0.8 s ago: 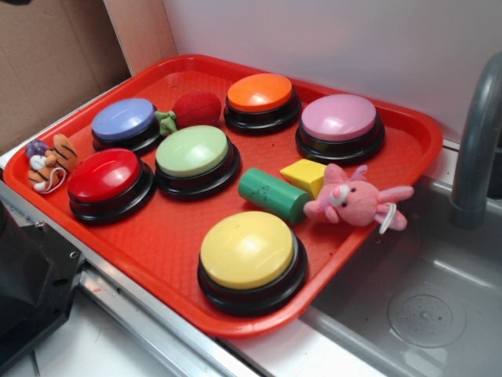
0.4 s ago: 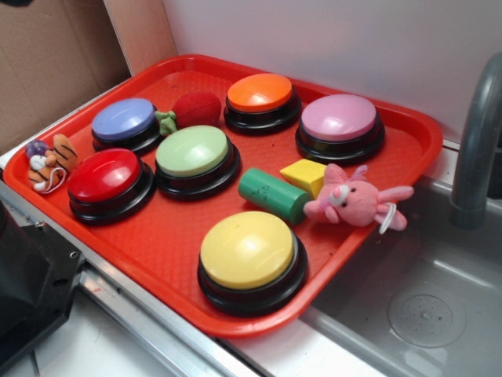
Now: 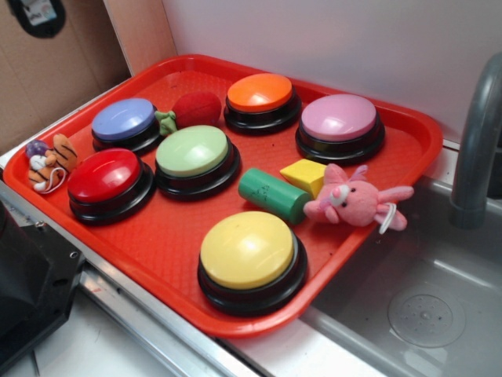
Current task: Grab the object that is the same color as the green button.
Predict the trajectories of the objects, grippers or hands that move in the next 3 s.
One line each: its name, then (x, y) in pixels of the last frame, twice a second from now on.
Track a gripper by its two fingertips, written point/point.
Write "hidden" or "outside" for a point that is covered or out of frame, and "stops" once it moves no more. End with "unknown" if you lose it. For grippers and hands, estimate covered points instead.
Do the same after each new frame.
green cylinder block: (274, 196) (274, 196) (274, 196) (274, 196) (274, 196) (261, 169) (248, 142)
yellow wedge block: (306, 176) (306, 176) (306, 176) (306, 176) (306, 176) (313, 178) (320, 179)
robot's right gripper: (35, 0)/(59, 21) (138, 40)/(126, 73) (221, 87)/(180, 127) (268, 142)/(221, 180) (289, 175)/(243, 211) (293, 187)/(256, 214) (264, 157)/(237, 184)

